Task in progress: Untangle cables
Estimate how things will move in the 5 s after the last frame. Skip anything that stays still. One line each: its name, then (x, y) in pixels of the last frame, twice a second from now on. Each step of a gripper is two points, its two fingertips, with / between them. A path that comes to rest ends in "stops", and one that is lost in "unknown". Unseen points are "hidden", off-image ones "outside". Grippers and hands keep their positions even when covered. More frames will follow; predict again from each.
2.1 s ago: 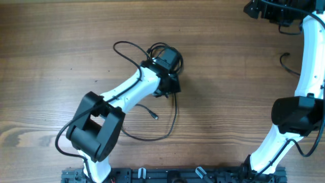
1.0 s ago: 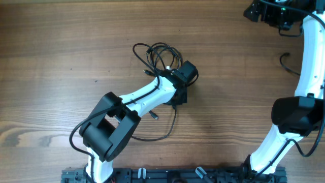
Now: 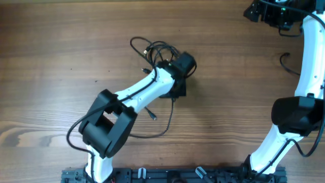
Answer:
long black cable: (157, 94) (146, 70) (133, 45) (146, 56) (140, 55) (156, 49) (151, 52) (152, 51) (135, 49) (127, 54) (127, 63)
short black cable: (161, 57) (138, 47) (114, 36) (139, 43) (126, 43) (162, 46) (148, 43) (161, 36) (168, 34) (174, 43) (173, 53)
robot's left gripper: (173, 93)/(173, 93) (157, 16)/(157, 16) (148, 5)/(148, 5) (154, 1)/(154, 1) (154, 3)/(154, 3) (154, 4)/(154, 4) (154, 3)/(154, 3) (154, 3)/(154, 3) (109, 14)/(109, 14) (72, 33)/(72, 33) (86, 43)/(86, 43)
robot's right gripper: (244, 14)/(265, 20) (245, 14)/(265, 19) (240, 13)/(260, 18) (195, 19)/(212, 15) (191, 17)/(203, 10) (176, 31)/(179, 27) (172, 36)/(178, 27) (173, 31)/(174, 30) (197, 29)/(197, 29) (225, 32)/(225, 32) (215, 37)/(215, 37)

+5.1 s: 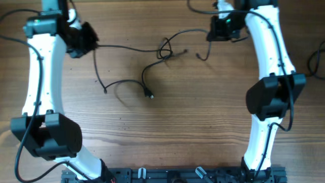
long black cable: (127, 65) (141, 74) (142, 76) (143, 78) (132, 69) (122, 62) (129, 68) (143, 77) (146, 79) stops
short black cable: (173, 55) (174, 56) (174, 55) (174, 55) (165, 39) (162, 33) (170, 41) (179, 49) stops
robot's left gripper: (98, 45)/(98, 45) (114, 57)/(133, 48) (151, 42)/(165, 41) (157, 49)/(160, 49) (120, 28)/(120, 28) (83, 28)/(84, 28) (71, 35)/(71, 35) (129, 43)/(129, 43) (166, 49)/(172, 47) (175, 48)/(180, 46) (173, 47)/(174, 47)
robot's right gripper: (207, 39)/(207, 39) (192, 44)/(192, 44) (193, 44)/(193, 44) (193, 44)/(193, 44) (199, 41)/(199, 41) (214, 38)/(214, 38) (243, 38)/(243, 38) (215, 33)/(234, 38) (215, 33)/(235, 38) (215, 34)/(235, 39) (207, 36)/(227, 39)

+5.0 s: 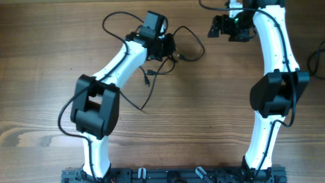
long black cable: (146, 79) (143, 71) (142, 71) (143, 73) (146, 75) (145, 74) (145, 73) (145, 73) (145, 72) (146, 70) (146, 69)
short black cable: (179, 51) (165, 31) (161, 33) (158, 36) (150, 40) (146, 40) (146, 40) (146, 40) (145, 37) (144, 31) (142, 26)
robot's left gripper: (173, 47)/(174, 47) (148, 26)/(148, 25) (147, 26)/(147, 25) (147, 26)/(147, 26) (142, 32)/(145, 19) (127, 50)/(138, 40) (119, 34)/(129, 27) (127, 28)/(139, 26) (132, 30)/(137, 29) (135, 35)/(135, 35) (128, 16)/(128, 16)
robot's right gripper: (207, 36)/(227, 39) (178, 35)/(187, 36) (157, 38)/(164, 37) (157, 39)/(157, 39) (162, 33)/(169, 32) (168, 35)/(176, 33) (171, 36)/(180, 34) stops

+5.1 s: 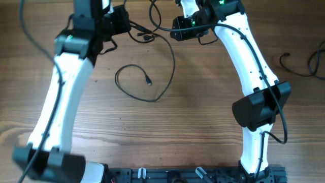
long black cable: (146, 68) (143, 70) (144, 71) (144, 70) (129, 73) (127, 72) (135, 63) (134, 64) (133, 65) (135, 65) (148, 60)
short black cable: (142, 24) (126, 33) (137, 37) (137, 31) (109, 42) (106, 42) (120, 23) (119, 29) (118, 34) (119, 34) (117, 29)
robot's left gripper: (126, 15)/(126, 15) (114, 21)/(114, 21) (121, 25)/(121, 24) (119, 19)/(119, 19) (88, 33)/(88, 33) (90, 25)/(90, 25) (100, 8)/(100, 8) (92, 11)/(92, 11) (96, 17)/(96, 17) (96, 17)/(96, 17) (95, 14)/(95, 14)
robot's right gripper: (171, 35)/(180, 33) (158, 40)/(168, 36) (156, 40)/(168, 34) (151, 41)/(161, 35) (159, 39)/(171, 40) (142, 55)/(154, 51) (138, 54)/(145, 46) (142, 46)/(147, 36) (141, 43)/(147, 30) (143, 49)/(148, 38) (162, 34)/(162, 34)

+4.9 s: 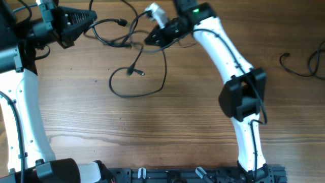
long black cable: (137, 64) (175, 55) (202, 52) (219, 47) (260, 40) (292, 36) (285, 46) (285, 48) (287, 49) stops
short black cable: (119, 33) (99, 36) (72, 56) (100, 65) (128, 68) (151, 70) (150, 71) (152, 69) (155, 66) (158, 64) (158, 64)
robot's left gripper: (96, 16)/(96, 16) (60, 35)/(60, 35) (24, 37)/(24, 37) (89, 35)/(89, 35) (133, 43)/(133, 43) (138, 43)/(139, 43) (137, 43)/(139, 42) (111, 55)/(135, 44) (80, 61)/(101, 44) (82, 61)/(103, 44) (78, 61)/(99, 43)
robot's right gripper: (146, 42)/(147, 41) (220, 5)/(220, 5) (236, 16)/(236, 16) (216, 0)/(216, 0) outside (300, 5)/(318, 19) outside/(285, 9) (199, 16)/(221, 17) (186, 35)/(205, 33) (175, 52)/(189, 51) (148, 60)/(160, 50)

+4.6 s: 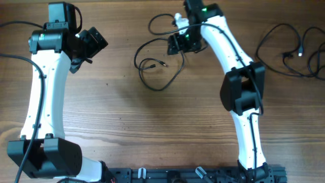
short black cable: (158, 64) (158, 64) (158, 64) (169, 59) (198, 49) (227, 39) (268, 43) (300, 59) (294, 61) stops
robot's left gripper: (82, 61)/(103, 44) (73, 62)/(94, 43) (65, 64)/(84, 45) (53, 70)/(71, 48) (53, 70)/(71, 48) (53, 72)/(71, 50) (91, 59)/(113, 42) (112, 54)/(136, 42) stops
robot's right gripper: (168, 53)/(183, 51) (148, 62)/(159, 51) (129, 62)/(142, 57) (136, 66)/(147, 63) (132, 72)/(137, 70) (152, 52)/(153, 52) (277, 19)/(278, 20) (303, 30)/(306, 32) (287, 18)/(310, 34) (254, 22)/(281, 32) (254, 35)/(280, 52)

